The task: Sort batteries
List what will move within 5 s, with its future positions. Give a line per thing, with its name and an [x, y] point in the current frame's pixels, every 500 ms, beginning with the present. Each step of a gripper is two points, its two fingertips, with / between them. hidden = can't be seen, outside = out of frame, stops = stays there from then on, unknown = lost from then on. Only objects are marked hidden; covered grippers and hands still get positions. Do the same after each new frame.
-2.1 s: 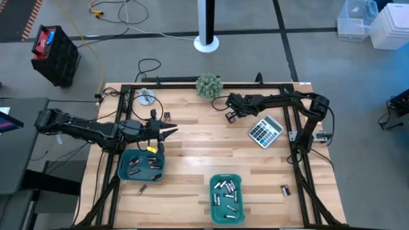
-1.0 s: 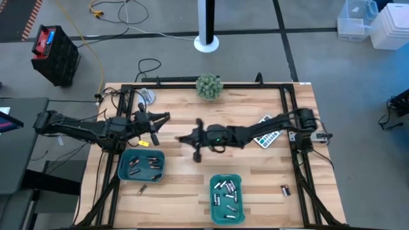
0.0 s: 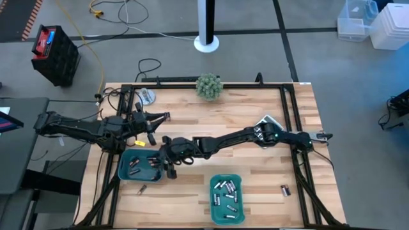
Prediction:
black and copper battery: [150, 164] [146, 168] [143, 169] [141, 169] hidden [140, 168] stops
robot's left gripper: [165, 114]/[167, 117] [163, 120]/[164, 123] [166, 128]/[167, 131] [175, 148]/[175, 151] [160, 182]/[161, 190] [139, 201]/[142, 209] [134, 193]/[138, 200] [137, 190]/[141, 196] [138, 189]/[142, 195] [141, 193]/[142, 194] [142, 195]/[143, 196]
robot's right gripper: [153, 167]/[152, 157] [159, 161]/[158, 153] [208, 130]/[208, 126] [245, 117]/[245, 117] [253, 114]/[253, 114] stops

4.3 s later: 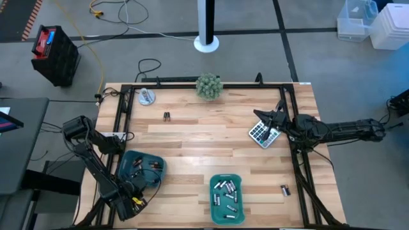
black and copper battery: hidden hidden hidden [141, 197] hidden [154, 179] stops
robot's left gripper: [140, 191]/[143, 194] [141, 193]/[142, 195] [140, 196]/[141, 197] [141, 195]/[142, 197] [148, 176]/[150, 177] [146, 161]/[151, 167] [159, 126]/[165, 131] [170, 110]/[174, 114] [163, 109]/[168, 112] [162, 113]/[166, 116] [161, 112]/[166, 116]
robot's right gripper: [254, 111]/[254, 111] [254, 111]/[254, 111] [254, 111]/[254, 111] [254, 111]/[254, 111] [254, 111]/[254, 111] [254, 111]/[254, 111] [253, 112]/[253, 112] [247, 113]/[247, 113] [234, 114]/[234, 113] stops

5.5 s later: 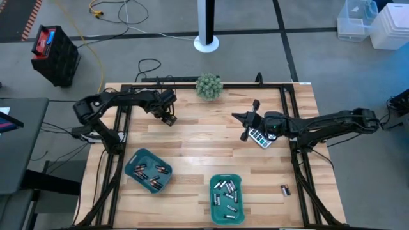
black and copper battery: hidden hidden hidden [169, 110] [169, 125] [163, 149] hidden hidden [151, 182] stops
robot's left gripper: [162, 115]/[167, 118] [162, 116]/[165, 118] [161, 121]/[163, 122] [163, 113]/[164, 114] [166, 124]/[167, 125] [161, 152]/[161, 154] [144, 166]/[145, 168] [151, 152]/[154, 157] [173, 122]/[176, 128] [185, 110]/[189, 117] [188, 106]/[191, 112]
robot's right gripper: [232, 115]/[232, 114] [232, 115]/[232, 115] [232, 115]/[232, 115] [232, 115]/[232, 115] [232, 115]/[232, 115] [232, 115]/[232, 115] [232, 116]/[232, 115] [232, 116]/[232, 116] [237, 129]/[237, 129] [263, 162]/[264, 158] [278, 186]/[281, 180]

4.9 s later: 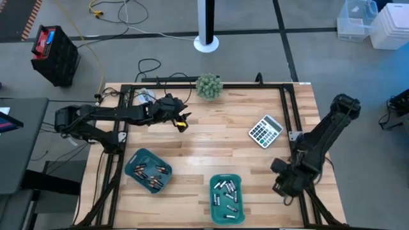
robot's right gripper: [276, 182]/[279, 176] [284, 194]/[288, 188] [284, 196]/[288, 191] [286, 190]/[290, 184] [287, 189]/[291, 183] [286, 189]/[290, 183] [290, 190]/[294, 184] [291, 192]/[295, 186] [293, 196]/[296, 189] [293, 201]/[296, 194] [292, 200]/[295, 192]

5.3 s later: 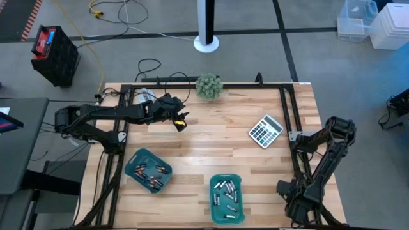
robot's right gripper: [293, 197]/[295, 189] [290, 200]/[288, 190] [301, 206]/[298, 194] [299, 208]/[296, 197] [296, 208]/[293, 198] [299, 208]/[297, 198] [297, 205]/[296, 201] [295, 205]/[295, 205] [292, 208]/[292, 207] [280, 200]/[280, 199] [263, 175]/[263, 174]

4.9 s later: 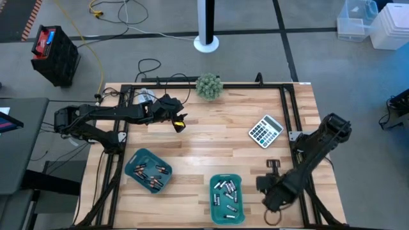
black and copper battery: hidden hidden [194, 142] [172, 157] [161, 167] [161, 171] [164, 177] stops
robot's left gripper: [184, 108]/[188, 114] [179, 106]/[183, 113] [169, 106]/[172, 112] [167, 106]/[170, 113] [166, 108]/[169, 115] [171, 108]/[174, 115] [174, 108]/[176, 114] [174, 111]/[174, 117] [172, 115]/[170, 120] [170, 119]/[170, 121] [171, 113]/[171, 114]
robot's right gripper: [268, 180]/[268, 179] [244, 154]/[244, 153] [201, 142]/[201, 141] [170, 155]/[169, 154] [159, 173]/[158, 170] [160, 173]/[157, 162] [190, 145]/[191, 135] [224, 134]/[226, 125] [237, 133]/[238, 124] stops

